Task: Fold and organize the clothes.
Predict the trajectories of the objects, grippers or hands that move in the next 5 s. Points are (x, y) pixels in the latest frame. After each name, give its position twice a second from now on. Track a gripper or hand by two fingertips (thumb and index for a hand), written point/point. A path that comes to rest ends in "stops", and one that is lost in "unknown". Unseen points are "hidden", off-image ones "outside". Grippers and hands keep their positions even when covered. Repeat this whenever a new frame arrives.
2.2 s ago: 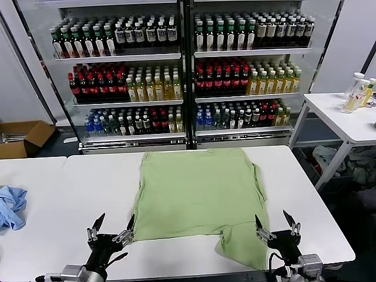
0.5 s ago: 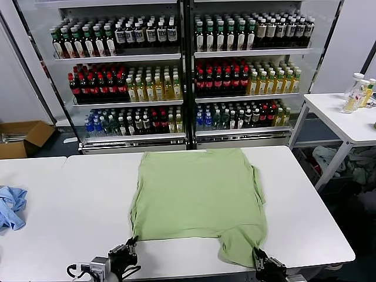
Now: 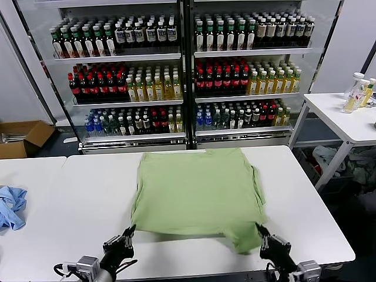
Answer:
light green polo shirt: (199, 195) (199, 184) (199, 180) (199, 179) (199, 180) (199, 180) (199, 181) (200, 183) (201, 196) (203, 210) (204, 216)
robot's left gripper: (134, 222)/(135, 223) (135, 209)/(136, 209) (140, 194)/(141, 194) (143, 180)/(144, 180) (137, 180)/(145, 182) (128, 190)/(148, 194) (136, 198)/(146, 200) (142, 203)/(144, 203) (142, 219)/(143, 219) (129, 237)/(137, 238) (113, 212)/(137, 215)
robot's right gripper: (258, 222)/(256, 222) (263, 194)/(262, 194) (261, 176)/(260, 176) (252, 175)/(251, 176) (253, 178)/(242, 181) (268, 186)/(246, 191) (262, 196)/(250, 198) (261, 201)/(259, 201) (270, 216)/(268, 216) (281, 225)/(270, 229) (287, 193)/(263, 198)

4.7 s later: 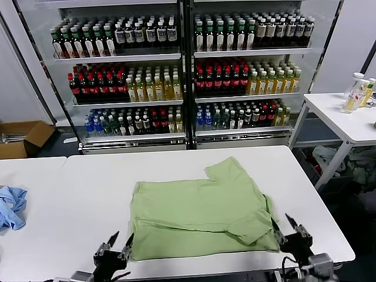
robot's left gripper: (119, 229)/(134, 231) (116, 202)/(140, 205) (125, 183)/(146, 185) (131, 182)/(149, 183) (140, 184)/(147, 184) (143, 183)/(145, 183) (141, 177)/(142, 177) (135, 181)/(136, 181) (138, 190)/(140, 190) (140, 193)/(141, 193) (141, 194)/(142, 195)
robot's right gripper: (287, 213)/(270, 218) (277, 182)/(253, 186) (258, 165)/(238, 169) (245, 164)/(229, 167) (237, 168)/(231, 169) (234, 168)/(232, 168) (237, 159)/(236, 159) (248, 165)/(247, 165) (252, 162)/(242, 163) (243, 157)/(225, 158) (232, 163)/(222, 164)

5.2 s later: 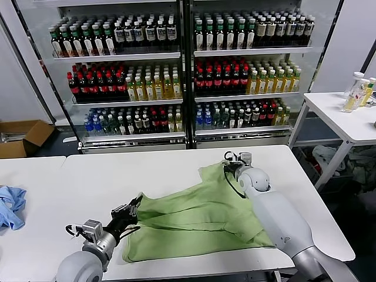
light green polo shirt: (203, 218) (204, 218) (204, 220) (203, 225) (201, 227) (201, 228) (201, 228) (196, 228) (174, 227) (145, 222) (156, 221)
robot's left gripper: (142, 195)/(143, 196) (141, 195)/(142, 195) (138, 196)/(139, 196) (136, 201)/(137, 201) (137, 206)/(140, 207) (126, 211)/(143, 214) (123, 223)/(143, 224) (130, 226)/(135, 226) (99, 221)/(100, 221) (77, 195)/(78, 195) (122, 191)/(122, 190)
robot's right gripper: (229, 164)/(224, 164) (230, 160)/(228, 160) (239, 164)/(237, 164) (255, 184)/(253, 184) (261, 201)/(256, 201) (273, 206)/(253, 208) (282, 208)/(257, 210) (286, 203)/(261, 206) (286, 198)/(260, 201) (282, 197)/(257, 200) (280, 196)/(255, 199)

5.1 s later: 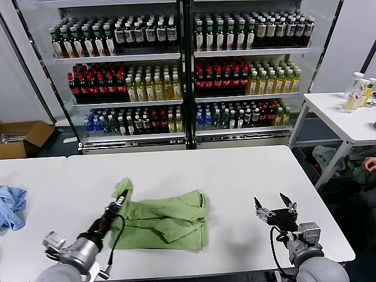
light green polo shirt: (160, 221) (167, 222) (167, 223) (167, 223) (167, 223) (169, 223) (171, 223) (173, 222) (132, 212) (80, 196) (91, 199)
robot's left gripper: (129, 191)/(130, 191) (164, 200)/(164, 199) (175, 203)/(181, 198) (137, 204)/(155, 197) (117, 212)/(138, 208) (125, 216)/(146, 214) (138, 214)/(146, 211) (143, 210)/(144, 209) (110, 196)/(111, 195) (56, 166)/(58, 166) (116, 188)/(118, 188)
robot's right gripper: (279, 196)/(255, 199) (277, 194)/(252, 198) (274, 192)/(250, 195) (273, 189)/(248, 193) (274, 189)/(250, 193) (278, 190)/(253, 193) (279, 191)/(254, 194) (279, 190)/(254, 193) (277, 187)/(252, 190) (272, 186)/(247, 189) (271, 185)/(247, 188)

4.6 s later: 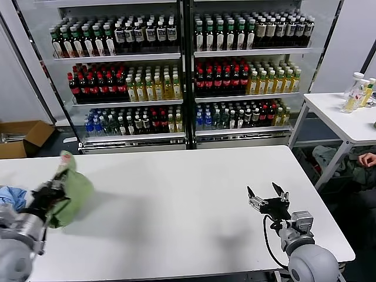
light green polo shirt: (69, 193) (97, 201) (120, 209) (130, 214) (131, 214) (131, 215) (132, 214) (150, 205) (180, 192) (190, 189) (192, 189)
human hand: (366, 166)/(361, 164) (366, 167)/(361, 165) (366, 168)/(361, 166) (366, 169)/(361, 167) (366, 168)/(361, 166) (367, 168)/(362, 166) (368, 170)/(364, 168) (368, 171)/(363, 169) (368, 170)/(363, 168) (369, 171)/(365, 169) (371, 172)/(367, 169)
robot's left gripper: (67, 168)/(68, 168) (128, 192)/(129, 193) (158, 211)/(160, 212) (165, 206)/(180, 211) (113, 193)/(138, 193) (88, 191)/(114, 188) (82, 192)/(109, 187) (83, 193)/(109, 189) (88, 194)/(114, 191) (90, 194)/(116, 191) (94, 194)/(120, 192)
robot's right gripper: (272, 185)/(248, 188) (271, 185)/(247, 187) (269, 184)/(245, 187) (254, 184)/(230, 188) (208, 203)/(185, 206) (180, 218)/(158, 218) (166, 217)/(156, 216) (180, 200)/(178, 200) (208, 180)/(206, 180) (226, 164)/(217, 169) (254, 167)/(232, 173)

